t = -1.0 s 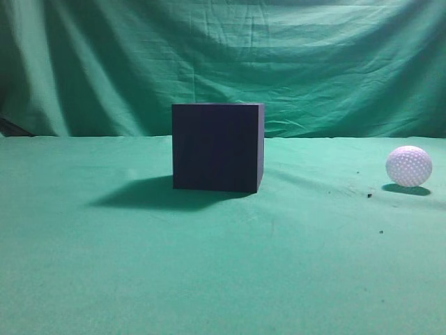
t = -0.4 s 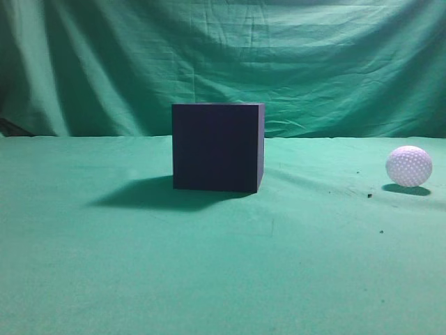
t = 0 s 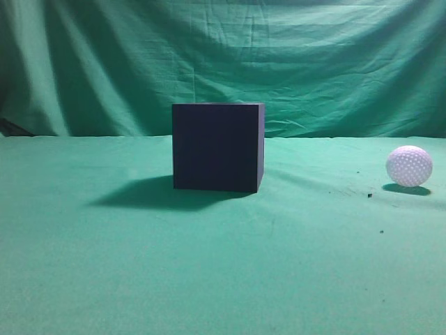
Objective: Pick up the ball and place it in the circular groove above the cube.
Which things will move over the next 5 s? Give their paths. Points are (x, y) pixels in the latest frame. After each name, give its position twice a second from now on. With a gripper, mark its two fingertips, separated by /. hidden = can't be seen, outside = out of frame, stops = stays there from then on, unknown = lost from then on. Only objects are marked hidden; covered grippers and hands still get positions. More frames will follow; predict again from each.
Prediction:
white dimpled ball: (409, 166) (409, 166) (409, 166) (409, 166) (409, 166) (408, 165) (380, 136) (286, 64) (236, 75) (221, 95) (222, 103)
robot's right gripper: outside outside outside outside (428, 115)/outside (392, 170)/(429, 165) (386, 158)/(408, 156) (244, 63)/(265, 66) (206, 73)/(227, 74) (205, 97)/(236, 97) outside

